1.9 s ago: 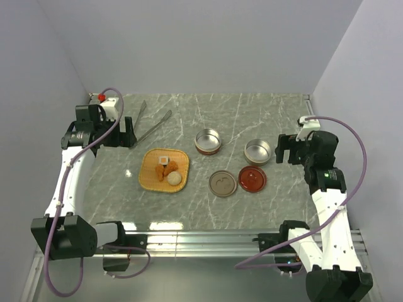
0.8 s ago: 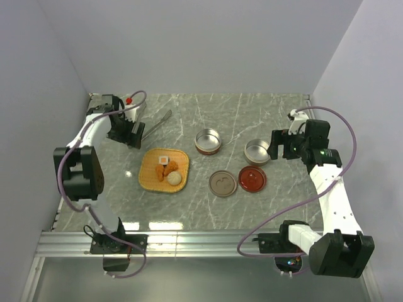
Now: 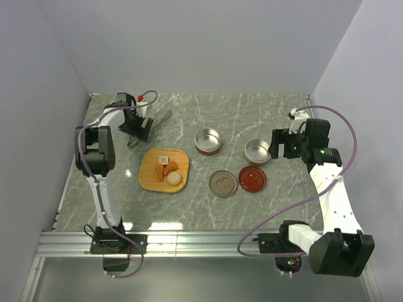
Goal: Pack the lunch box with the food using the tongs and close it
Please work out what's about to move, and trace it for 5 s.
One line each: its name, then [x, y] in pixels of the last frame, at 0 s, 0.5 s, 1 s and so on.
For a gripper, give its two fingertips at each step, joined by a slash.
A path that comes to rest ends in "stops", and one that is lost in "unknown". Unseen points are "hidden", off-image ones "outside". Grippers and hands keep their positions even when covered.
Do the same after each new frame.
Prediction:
metal tongs: [149, 124] [151, 123] [149, 115] [151, 109] [174, 125] [189, 140] [189, 147] [188, 151] stops
robot's left gripper: [132, 134]/[147, 140] [138, 127]/[152, 133] [140, 126]/[150, 130] [142, 112]/[150, 115] [172, 130]/[177, 134] [188, 145]/[191, 148] [189, 154]/[191, 158] [188, 158]/[189, 162] stops
robot's right gripper: [269, 150]/[290, 147] [270, 150]/[291, 148] [269, 150]/[290, 148] [266, 146]/[286, 140] [241, 144]/[256, 123] [205, 163]/[205, 137] [199, 161]/[198, 141] [198, 156]/[198, 146] [199, 155]/[199, 147] [200, 154]/[200, 141] [199, 154]/[199, 145]

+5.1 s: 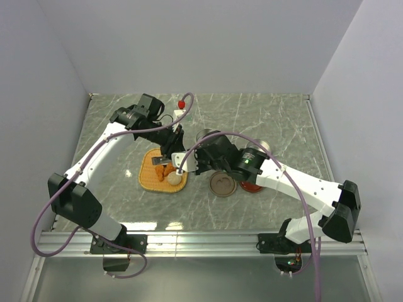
metal tongs: [187, 154] [187, 153] [186, 152] [181, 147] [165, 144] [152, 154] [143, 166] [139, 175] [139, 177] [140, 178] [141, 170]
robot's left gripper: [188, 159]/[189, 161] [188, 159]/[189, 162] [187, 159]/[189, 162] [183, 154]/[184, 156] [157, 145]/[161, 149] [142, 168]/[146, 175] [133, 172]/[139, 179] [127, 183]/[135, 189] [129, 181]/[137, 187] [132, 184]/[136, 187] [131, 176]/[136, 179]
robot's right gripper: [199, 154]/[199, 149] [199, 154]/[198, 148] [199, 153]/[198, 146] [202, 158]/[201, 135] [225, 152]/[234, 127] [248, 160]/[263, 142] [249, 165]/[265, 150] stops

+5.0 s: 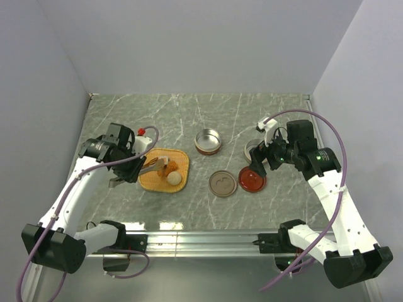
metal tongs: [140, 171] [155, 146] [177, 138] [187, 135] [188, 136] [188, 137] [188, 138] [189, 137] [166, 133] [148, 165] [147, 167]
small fried chicken drumstick: [161, 167] [177, 141] [197, 136] [205, 136] [204, 138] stops
robot's left gripper: [131, 177]/[136, 180] [147, 151]/[152, 154] [172, 138]/[176, 142] [179, 139]/[183, 142] [181, 139]/[185, 143] [180, 140]/[184, 144] [180, 139]/[185, 146] [180, 139]/[186, 145] [156, 137]/[165, 145] [137, 169]/[146, 175] [140, 170]/[147, 176]

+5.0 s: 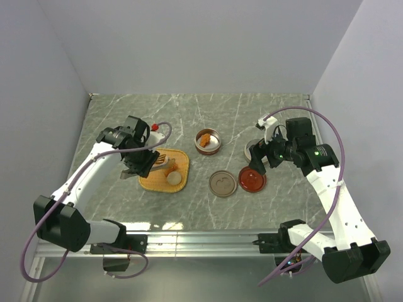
metal tongs: [147, 167] [151, 168] [151, 168] [152, 167] [153, 166] [161, 143] [188, 138] [191, 138] [191, 135] [191, 137] [188, 137]
plump fried chicken piece: [171, 167] [171, 167] [171, 166] [172, 165] [173, 163] [181, 138] [210, 137] [211, 138] [212, 136] [212, 140] [212, 143]
robot's left gripper: [140, 170]/[147, 176] [143, 171]/[150, 177] [142, 171]/[150, 178] [143, 172]/[150, 178] [145, 170]/[150, 174] [152, 147]/[158, 152] [180, 141]/[184, 146] [183, 141]/[187, 146] [184, 137]/[187, 143] [183, 139]/[186, 145] [183, 137]/[188, 146]

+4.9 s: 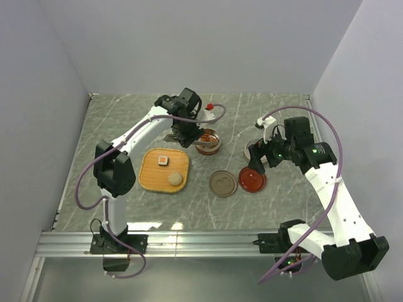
metal tongs: [190, 138] [182, 133] [161, 156] [150, 174] [149, 175] [150, 167] [168, 142] [212, 130] [235, 140] [234, 146] [234, 150]
round beige bun: [175, 179] [175, 179] [175, 179] [175, 179] [175, 177] [177, 168] [197, 142] [239, 131] [261, 145] [260, 150] [259, 153]
robot's left gripper: [183, 138]/[188, 147] [180, 131]/[186, 139] [144, 160]/[152, 169] [138, 178]/[145, 187] [141, 178]/[145, 184] [141, 178]/[144, 182] [160, 146]/[163, 150] [205, 133]/[207, 137] [228, 145]/[230, 148] [230, 151]/[232, 155] [232, 153]/[234, 157]
robot's right gripper: [249, 165]/[265, 152] [249, 165]/[265, 152] [249, 170]/[264, 157] [249, 172]/[264, 159] [249, 172]/[264, 160] [249, 172]/[264, 160] [251, 164]/[268, 154] [272, 144]/[291, 145] [281, 138]/[298, 143] stops

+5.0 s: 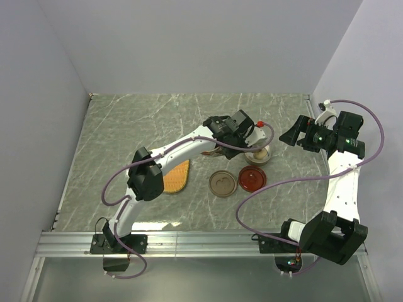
metal tongs: [234, 150] [236, 151] [236, 149] [235, 142] [198, 132] [154, 153] [139, 160] [140, 157] stops
robot's left gripper: [232, 153]/[233, 157] [232, 154]/[234, 160] [232, 153]/[235, 160] [233, 145]/[237, 154] [191, 132]/[197, 140] [132, 156]/[141, 164] [127, 154]/[131, 166] [130, 148]/[131, 159] [130, 147]/[131, 158] [130, 146]/[131, 156] [131, 149]/[132, 160]

